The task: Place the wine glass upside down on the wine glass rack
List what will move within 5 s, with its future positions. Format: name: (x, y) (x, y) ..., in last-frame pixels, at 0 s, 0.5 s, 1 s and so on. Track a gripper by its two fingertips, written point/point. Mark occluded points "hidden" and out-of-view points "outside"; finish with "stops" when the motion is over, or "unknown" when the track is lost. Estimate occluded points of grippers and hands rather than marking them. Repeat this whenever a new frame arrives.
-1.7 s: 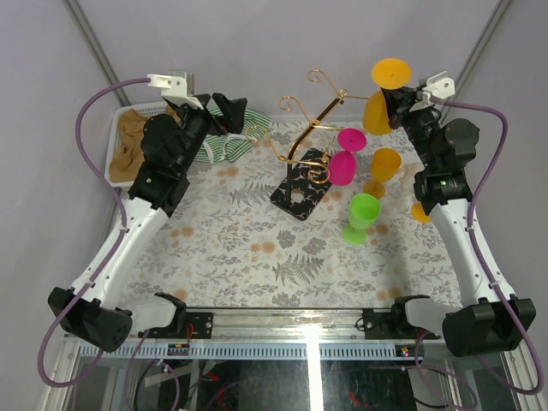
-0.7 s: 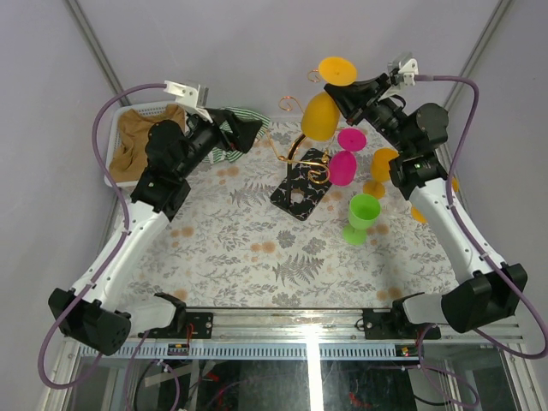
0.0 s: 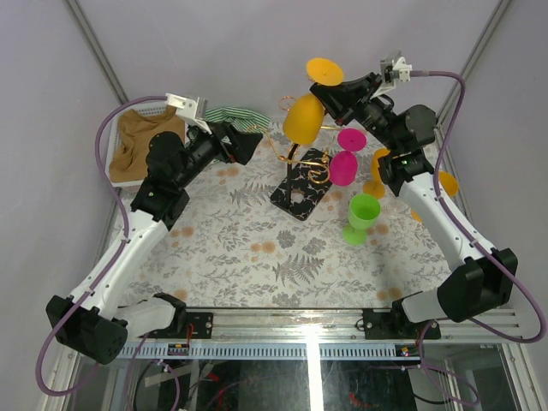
orange plastic wine glass: (310, 104) (301, 114) (300, 122) (292, 129) (287, 130) (285, 129) (282, 125) (275, 125) (272, 127) (267, 125) (265, 126)
robot's left gripper: (236, 126)/(262, 134) (238, 126)/(264, 135) (236, 140)/(261, 151) (237, 144)/(261, 158) (234, 167)/(256, 177) (240, 164)/(252, 164) (241, 158)/(237, 154) (246, 150)/(234, 147) (246, 146)/(241, 145) (243, 144)/(242, 144) (241, 142)/(241, 142)
robot's right gripper: (313, 84)/(313, 84) (302, 92)/(302, 92) (301, 105)/(301, 105) (288, 113)/(288, 113) (284, 112)/(285, 111) (284, 111)/(284, 110) (286, 105)/(286, 105) (284, 100)/(284, 100) (279, 102)/(279, 102) (276, 102)/(276, 102) (276, 106)/(278, 102)

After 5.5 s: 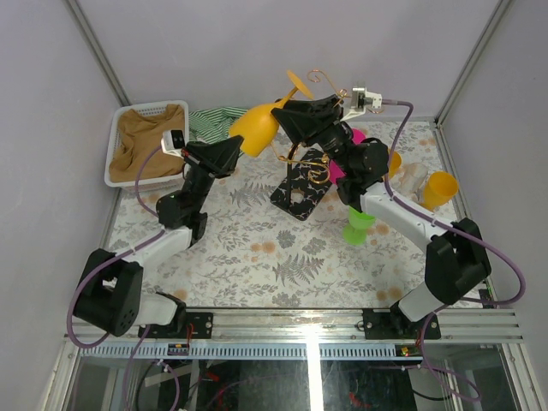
orange plastic wine glass: (263, 121) (262, 116) (261, 113) (260, 111) (259, 113) (259, 112) (258, 117) (260, 122) (266, 123) (287, 125) (286, 168)
robot's left gripper: (240, 133)/(240, 133) (240, 131)/(240, 131) (240, 130)/(240, 130) (240, 131)/(240, 131) (241, 133)/(240, 133) (241, 134)/(241, 134) (247, 142)/(245, 142) (252, 145)/(242, 143) (251, 154)/(242, 152) (229, 162)/(224, 159) (222, 146)/(218, 144)
robot's right gripper: (273, 108)/(277, 100) (278, 95)/(279, 95) (276, 92)/(276, 92) (272, 91)/(274, 89) (267, 94)/(270, 91) (270, 88)/(270, 88) (266, 96)/(266, 96) (267, 100)/(267, 100) (273, 103)/(273, 103) (299, 104)/(299, 104) (283, 152)/(283, 152)

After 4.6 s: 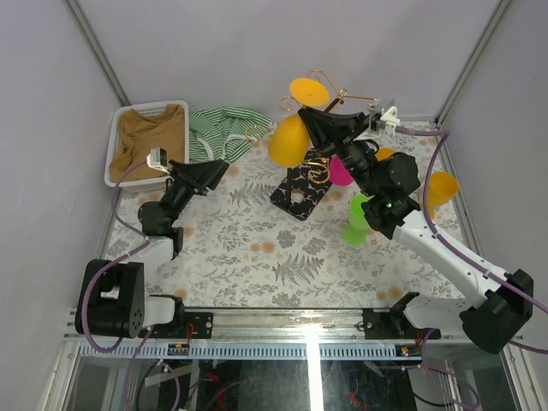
orange plastic wine glass: (295, 125) (283, 183) (295, 212) (299, 208) (302, 204) (306, 198) (305, 190) (313, 189) (320, 189) (315, 193) (311, 197)
robot's left gripper: (227, 161)/(223, 158) (220, 144)/(217, 142) (219, 138)/(217, 136) (221, 138)/(218, 135) (221, 134)/(218, 132) (221, 131)/(219, 129) (218, 125)/(217, 123) stops
robot's right gripper: (302, 108)/(302, 108) (281, 168)/(281, 168) (294, 199)/(294, 199) (302, 193)/(302, 193) (304, 193)/(304, 193) (310, 187)/(310, 187) (308, 179)/(308, 179) (317, 175)/(317, 175) (325, 177)/(325, 177) (313, 187)/(313, 187) (309, 190)/(316, 187)

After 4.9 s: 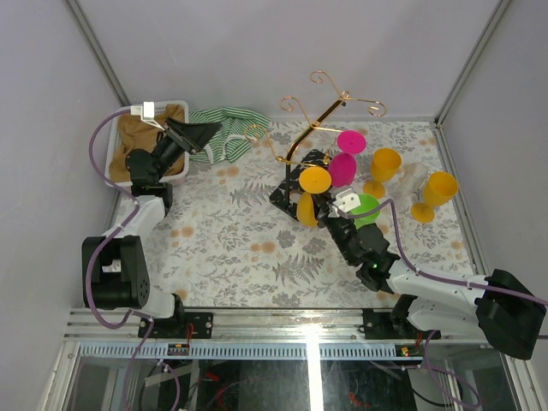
robot's left gripper: (216, 121)/(218, 120) (215, 121)/(218, 121) (214, 122)/(218, 120) (207, 105)/(215, 103) (203, 109)/(214, 108) (200, 115)/(213, 115) stops
robot's right gripper: (311, 189)/(315, 187) (310, 195)/(325, 188) (326, 207)/(344, 199) (359, 180)/(391, 174) (358, 102)/(389, 99) (410, 123)/(433, 126) (410, 159)/(421, 161) (407, 167)/(415, 169) (405, 168)/(412, 169) (407, 169)/(413, 170) (410, 169)/(410, 169)

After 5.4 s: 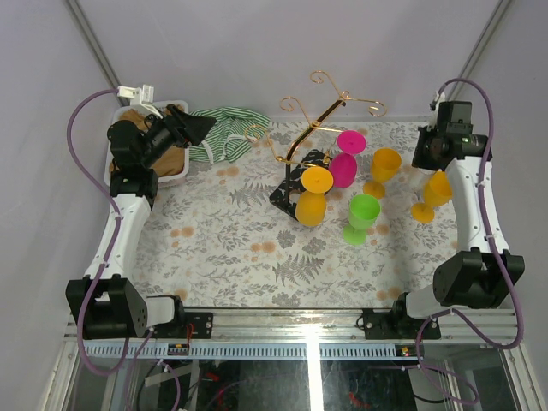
clear wine glass: (417, 177) (428, 159) (433, 133) (439, 73) (354, 64) (290, 70) (267, 77) (261, 86) (255, 84) (243, 84) (226, 89)
robot's left gripper: (200, 117)/(214, 117) (201, 116)/(214, 116) (204, 113)/(215, 112) (212, 102)/(215, 91) (234, 92)/(228, 75) (245, 85)/(238, 66) (255, 88)/(248, 71) (256, 84)/(251, 73) (252, 76)/(249, 71) (242, 68)/(241, 65) (218, 66)/(220, 65)
robot's right gripper: (417, 164)/(417, 164) (435, 139)/(435, 139) (439, 118)/(439, 118) (449, 72)/(449, 72) (359, 62)/(359, 62) (291, 84)/(291, 84) (273, 93)/(273, 93) (265, 100)/(265, 100) (265, 106)/(265, 106) (268, 118)/(275, 111) (277, 123)/(299, 106)

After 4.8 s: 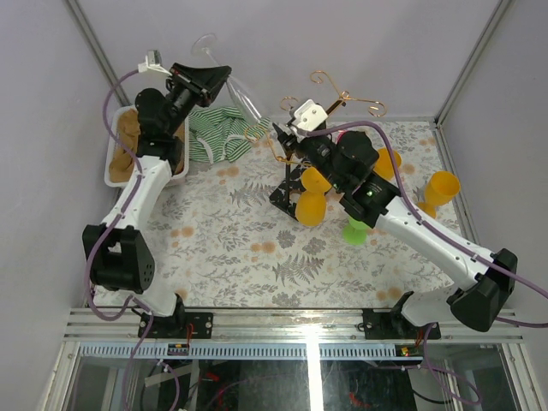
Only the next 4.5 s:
clear wine glass: (234, 85) (214, 110) (215, 153) (241, 179) (257, 176) (261, 168) (259, 160) (251, 161) (251, 163) (256, 163)
robot's left gripper: (227, 68)/(227, 65) (202, 83)/(205, 83) (220, 148)/(223, 149) (245, 171)/(248, 172) (265, 170)/(267, 171) (269, 157)/(272, 159) (264, 150)/(267, 151) (251, 145)/(254, 146) (253, 152)/(256, 153) (261, 152)/(263, 153)
robot's right gripper: (273, 123)/(291, 108) (284, 114)/(318, 94) (297, 82)/(335, 66) (307, 87)/(344, 72) (313, 85)/(350, 72) (320, 83)/(357, 70) (320, 82)/(358, 70) (321, 82)/(358, 70) (318, 85)/(354, 72) (317, 85)/(353, 72)

